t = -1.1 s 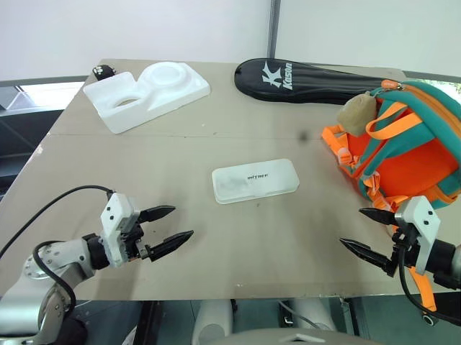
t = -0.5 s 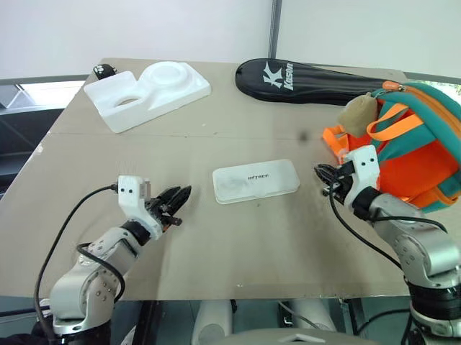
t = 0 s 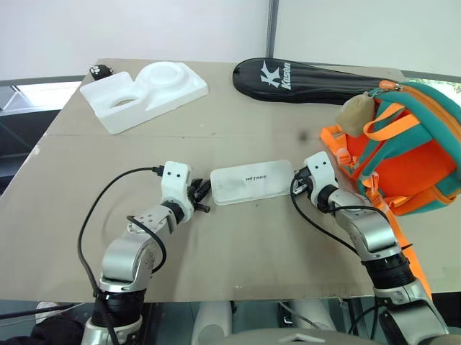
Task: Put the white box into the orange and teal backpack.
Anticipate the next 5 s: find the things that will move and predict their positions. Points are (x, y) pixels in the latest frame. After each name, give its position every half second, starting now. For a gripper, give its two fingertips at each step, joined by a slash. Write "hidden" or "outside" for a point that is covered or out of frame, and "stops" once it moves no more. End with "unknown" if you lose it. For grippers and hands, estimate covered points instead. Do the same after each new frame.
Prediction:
white flat box: (253, 182) (256, 188) (259, 190) (248, 188) (242, 181) (251, 162) (256, 137) (222, 119) (180, 114) (202, 114) (218, 111)
orange and teal backpack: (406, 147) (406, 147) (406, 147) (406, 147) (406, 147) (406, 147) (411, 145) (385, 138) (312, 134) (318, 135) (323, 137)
tan plush keychain: (357, 114) (357, 114) (357, 114) (357, 114) (357, 114) (356, 114) (362, 109) (334, 98) (256, 142) (279, 147) (292, 153)
left gripper: (212, 180)/(202, 179) (196, 189)/(190, 189) (191, 197)/(187, 198) (230, 186)/(224, 189) (232, 179)/(226, 183) (239, 161)/(233, 165) (245, 137)/(238, 142) (215, 121)/(211, 127) (175, 118)/(171, 124) (195, 125)/(186, 117) (209, 127)/(197, 111)
right gripper: (293, 177)/(296, 172) (302, 189)/(304, 185) (307, 193)/(309, 189) (291, 189)/(293, 185) (298, 188)/(305, 183) (344, 177)/(375, 169) (362, 126)/(389, 119) (326, 103)/(348, 106) (285, 154)/(306, 141) (307, 159)/(324, 142) (321, 160)/(339, 140)

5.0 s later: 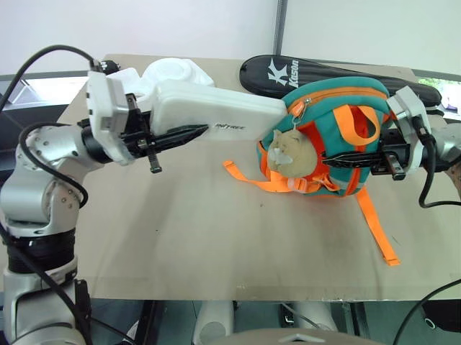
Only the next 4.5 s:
white flat box: (218, 111) (265, 120) (285, 129) (294, 135) (297, 136) (300, 134) (300, 133) hidden hidden hidden
orange and teal backpack: (323, 137) (324, 142) (322, 139) (320, 137) (320, 138) (322, 137) (319, 130) (309, 107) (310, 113) (311, 119)
tan plush keychain: (292, 153) (282, 156) (280, 154) (278, 151) (276, 151) (278, 147) (278, 135) (246, 106) (235, 130) (224, 153)
left gripper: (209, 127)/(197, 111) (261, 133)/(249, 114) (253, 140)/(243, 124) (239, 140)/(232, 128) (262, 112)/(256, 112) (259, 129)/(255, 138) (274, 132)/(270, 135) (233, 101)/(230, 106) (227, 126)/(218, 128) (222, 151)/(206, 150)
right gripper: (321, 160)/(339, 140) (308, 163)/(331, 144) (306, 158)/(328, 142) (303, 154)/(324, 142) (301, 155)/(323, 143) (303, 151)/(325, 140) (313, 134)/(332, 125) (341, 77)/(358, 75) (334, 109)/(354, 100) (328, 142)/(351, 125)

